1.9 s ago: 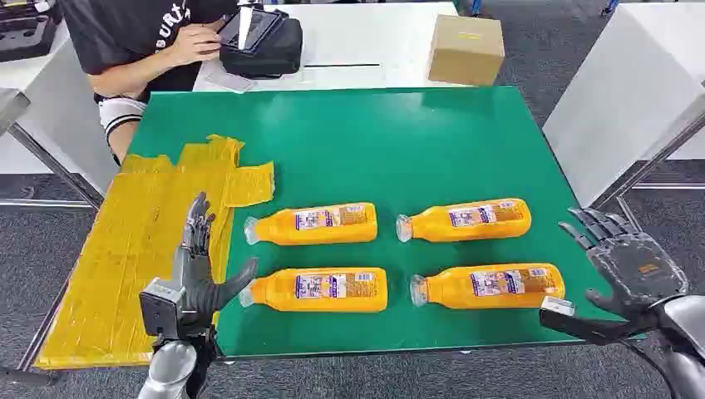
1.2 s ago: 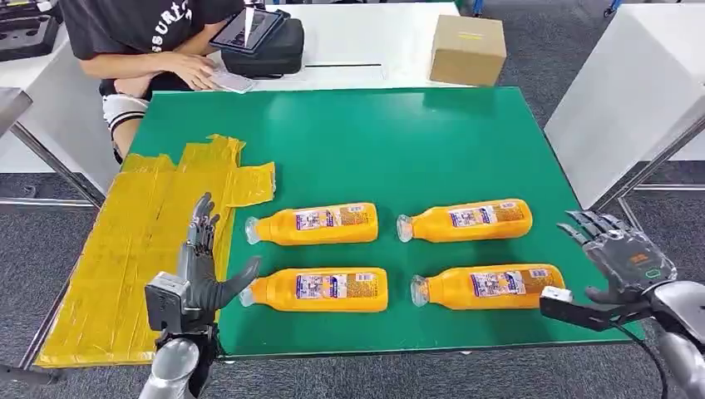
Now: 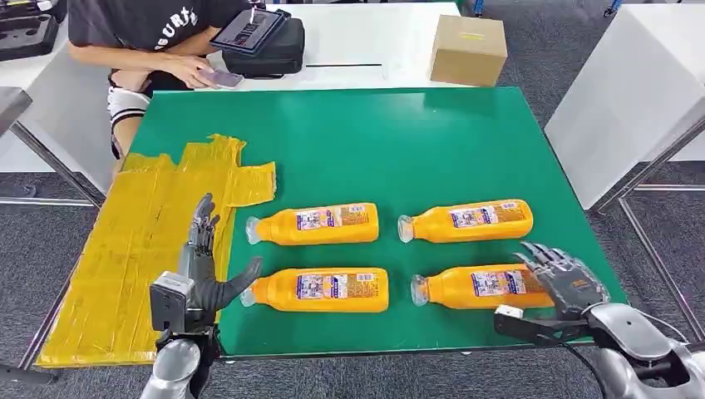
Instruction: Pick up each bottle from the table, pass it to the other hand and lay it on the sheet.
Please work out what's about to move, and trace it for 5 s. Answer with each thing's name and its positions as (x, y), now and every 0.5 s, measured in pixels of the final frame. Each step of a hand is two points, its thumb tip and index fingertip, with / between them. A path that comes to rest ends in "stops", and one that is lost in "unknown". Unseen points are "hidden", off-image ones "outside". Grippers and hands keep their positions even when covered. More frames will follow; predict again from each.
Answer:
orange juice bottle: (489, 287) (489, 287) (487, 285) (485, 282) (484, 281) (482, 277) (459, 279) (444, 243) (436, 212) (420, 205) (378, 199)
orange juice bottle: (315, 290) (315, 290) (315, 290) (315, 290) (315, 290) (315, 290) (310, 290) (302, 290) stops
smartphone: (219, 76) (240, 76) (217, 65) (74, 56) (10, 74) (2, 79) stops
left robot hand: (260, 259)/(209, 195) (261, 260)/(211, 196) (263, 260)/(213, 196) (263, 260)/(215, 196) (264, 262)/(216, 199) (263, 261)/(213, 199) (258, 263)/(207, 201) (256, 263)/(203, 201) (256, 262)/(202, 200) (267, 261)/(216, 193) (292, 258)/(247, 179)
right robot hand: (533, 312)/(515, 255) (533, 314)/(518, 259) (521, 311)/(507, 259) (513, 309)/(502, 255) (510, 307)/(500, 254) (501, 301)/(502, 255) (480, 304)/(480, 257) (468, 274)/(472, 220) (461, 249)/(466, 189) (436, 244)/(443, 188) (379, 242)/(401, 197)
human hand on the left: (210, 65)/(216, 83) (231, 68)/(242, 81) (199, 50)/(215, 80) (80, 51)/(65, 63) (21, 75)/(7, 80) (88, 94)/(75, 103) (122, 157)/(113, 170) (127, 173)/(120, 186) (129, 173)/(122, 186) (130, 172)/(123, 185) outside

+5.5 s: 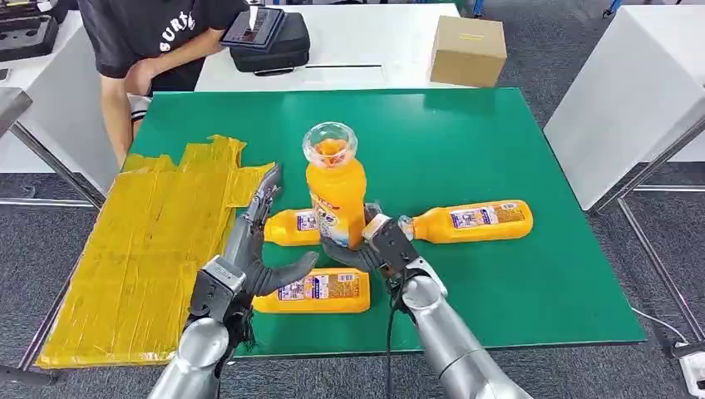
orange juice bottle: (336, 193) (297, 193) (268, 206) (268, 210) (268, 212) (265, 211) (254, 208) (231, 203) (210, 202) (194, 202) (197, 202)
left robot hand: (316, 256)/(278, 165) (307, 241)/(261, 168) (295, 233)/(256, 176) (297, 234)/(276, 178) (298, 234)/(287, 186) (295, 233)/(286, 197) (285, 227)/(272, 194) (261, 220)/(243, 187) (237, 223)/(223, 182) (217, 224)/(208, 178) (220, 222)/(213, 178)
right robot hand: (323, 240)/(358, 205) (300, 247)/(327, 197) (283, 252)/(295, 204) (284, 254)/(295, 206) (284, 256)/(294, 208) (283, 255)/(293, 208) (280, 254)/(293, 198) (295, 260)/(309, 191) (342, 277)/(347, 210) (381, 291)/(378, 227) (387, 294)/(381, 230)

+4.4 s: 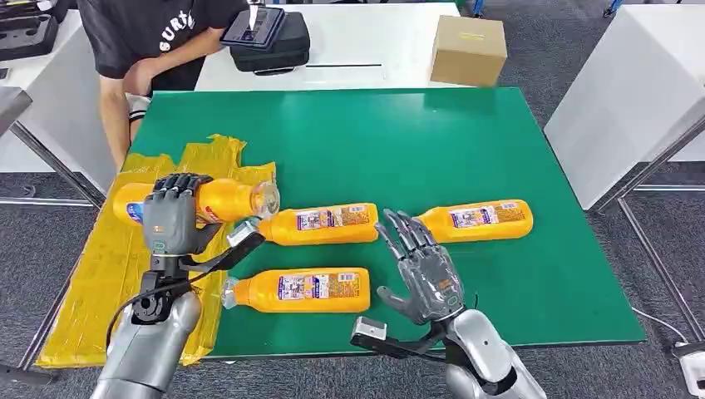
orange juice bottle: (194, 202) (197, 202) (200, 202) (156, 206) (101, 207) (89, 199) (70, 179) (95, 157) (163, 134) (191, 110) (189, 107)
left robot hand: (217, 225)/(207, 177) (220, 223)/(212, 178) (222, 221)/(216, 178) (181, 219)/(169, 179) (129, 218)/(110, 177) (137, 212)/(117, 164) (183, 214)/(157, 163) (213, 220)/(181, 170) (231, 222)/(197, 173) (237, 225)/(204, 175) (238, 227)/(204, 177)
right robot hand: (380, 290)/(378, 226) (386, 293)/(381, 229) (391, 297)/(384, 233) (419, 287)/(416, 225) (450, 271)/(450, 208) (477, 248)/(475, 184) (487, 240)/(489, 179) (490, 243)/(496, 190) (495, 244)/(501, 201) (492, 252)/(486, 209) (479, 254)/(475, 208)
human hand on the left: outside outside outside outside outside (91, 198)/(85, 231) (84, 189)/(70, 220) (100, 159)/(80, 190) (134, 120)/(113, 152) (146, 96)/(145, 120) (144, 95)/(144, 119)

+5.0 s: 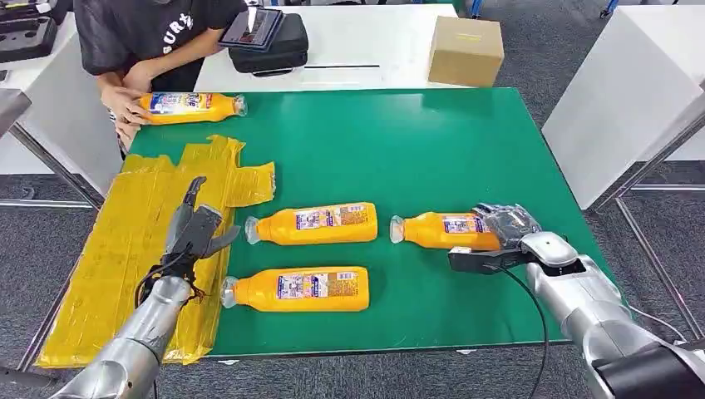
orange juice bottle: (458, 230) (456, 229) (453, 201) (456, 167) (435, 162) (378, 172) (336, 185) (306, 196) (298, 197) (302, 191) (351, 149)
left robot hand: (238, 227)/(204, 177) (237, 230)/(202, 182) (233, 238)/(198, 189) (246, 235)/(211, 184) (264, 231)/(232, 175) (284, 230)/(257, 170) (289, 230)/(263, 172) (289, 226)/(262, 172) (279, 211)/(250, 153) (286, 211)/(251, 150) (287, 214)/(254, 149)
right robot hand: (479, 254)/(475, 208) (474, 252)/(471, 209) (486, 235)/(485, 184) (480, 211)/(501, 156) (432, 209)/(465, 157) (373, 224)/(402, 174) (342, 236)/(361, 184) (321, 246)/(331, 190) (311, 247)/(325, 191) (315, 239)/(329, 182) (351, 199)/(381, 148)
human hand on the left: (144, 95)/(144, 119) (112, 139)/(106, 154) (125, 159)/(119, 171) outside outside outside outside outside outside outside outside

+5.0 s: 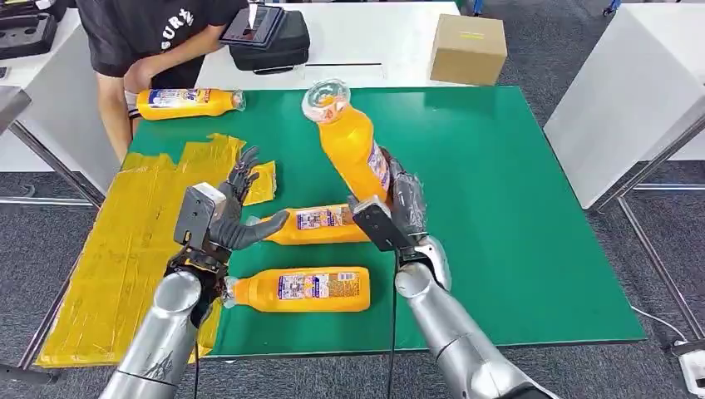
orange juice bottle: (351, 149) (346, 149) (343, 151) (318, 161) (290, 172) (278, 179) (268, 181) (261, 181) stops
left robot hand: (287, 214)/(254, 149) (293, 220)/(273, 152) (293, 219)/(274, 151) (300, 212)/(277, 145) (302, 210)/(276, 145) (303, 209)/(281, 144) (302, 208)/(282, 142) (299, 207)/(285, 147) (296, 206)/(284, 164) stops
right robot hand: (351, 199)/(381, 148) (349, 198)/(377, 145) (345, 198)/(372, 147) (328, 209)/(347, 153) (308, 223)/(321, 162) (298, 230)/(310, 169) (287, 237)/(298, 177) (280, 239)/(291, 178) (278, 239)/(289, 177) (277, 239)/(288, 177) (275, 239)/(285, 172)
human hand on the right: (133, 68)/(126, 83) (133, 68)/(126, 83) (133, 68)/(126, 83) (133, 68)/(126, 83) (133, 68)/(126, 83) (134, 68)/(127, 82) (134, 67)/(128, 82) (133, 67)/(127, 81) (110, 58)/(90, 66) (122, 68)/(111, 82) (125, 67)/(116, 81)

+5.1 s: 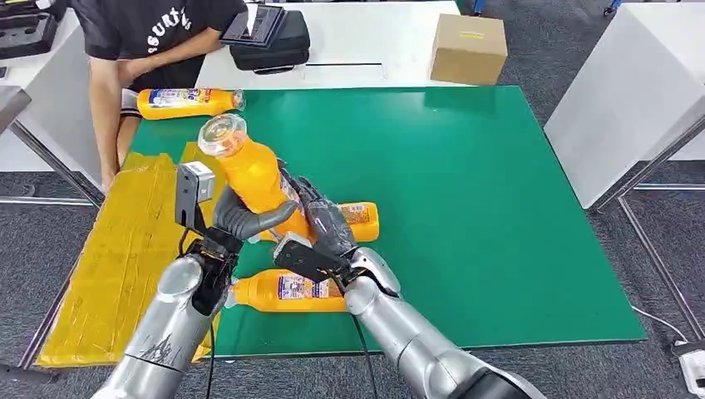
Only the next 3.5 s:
orange juice bottle: (257, 180) (252, 177) (242, 176) (205, 173) (166, 154) (137, 175) (120, 190) (122, 194)
left robot hand: (294, 204)/(282, 163) (292, 199)/(279, 160) (281, 193)/(268, 158) (240, 183)/(221, 158) (183, 185)/(139, 145) (153, 198)/(124, 154) (136, 208)/(116, 162) (137, 211)/(117, 168)
right robot hand: (274, 239)/(284, 171) (271, 238)/(280, 170) (271, 242)/(279, 173) (316, 246)/(329, 170) (361, 249)/(356, 185) (382, 251)/(367, 193) (394, 241)/(374, 185) (393, 225)/(372, 168)

